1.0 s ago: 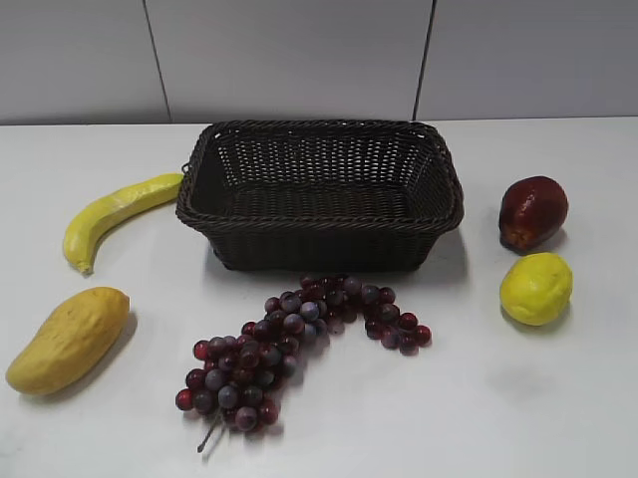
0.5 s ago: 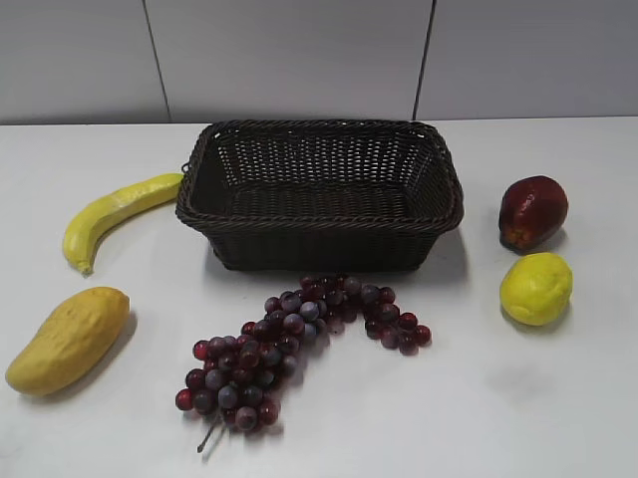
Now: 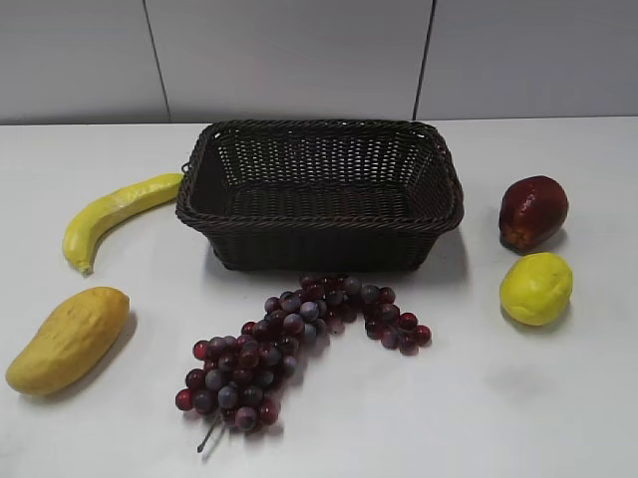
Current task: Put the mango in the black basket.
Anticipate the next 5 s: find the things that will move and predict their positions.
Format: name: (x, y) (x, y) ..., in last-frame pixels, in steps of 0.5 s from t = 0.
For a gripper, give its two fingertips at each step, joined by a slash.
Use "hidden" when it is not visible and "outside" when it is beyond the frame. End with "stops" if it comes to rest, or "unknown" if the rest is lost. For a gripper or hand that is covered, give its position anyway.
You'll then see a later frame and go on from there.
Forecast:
yellow-orange mango: (69, 341) (69, 341) (69, 341) (67, 328) (63, 306) (82, 245) (194, 74) (283, 154) (290, 196) (295, 192) (295, 192)
robot's left gripper: outside outside outside/(50, 328) (56, 304)/(100, 333) (67, 329)/(106, 356) (67, 226)/(105, 248) (201, 55)/(243, 74) (284, 145)/(321, 164) (284, 175)/(325, 198) (247, 60)/(294, 86) outside/(9, 132)

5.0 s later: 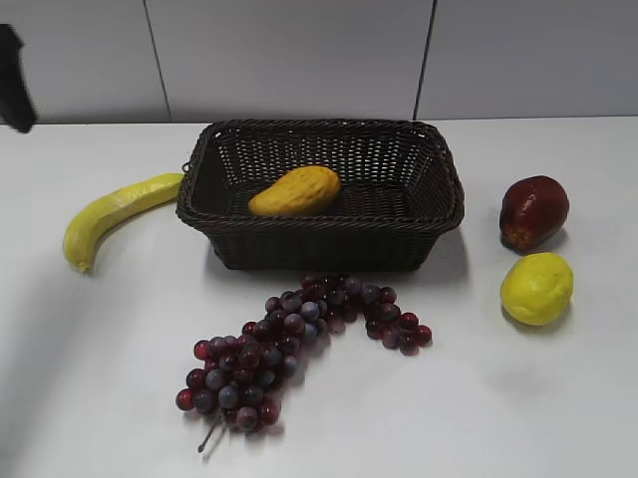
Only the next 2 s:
robot's left gripper: outside/(30, 127) outside outside outside outside

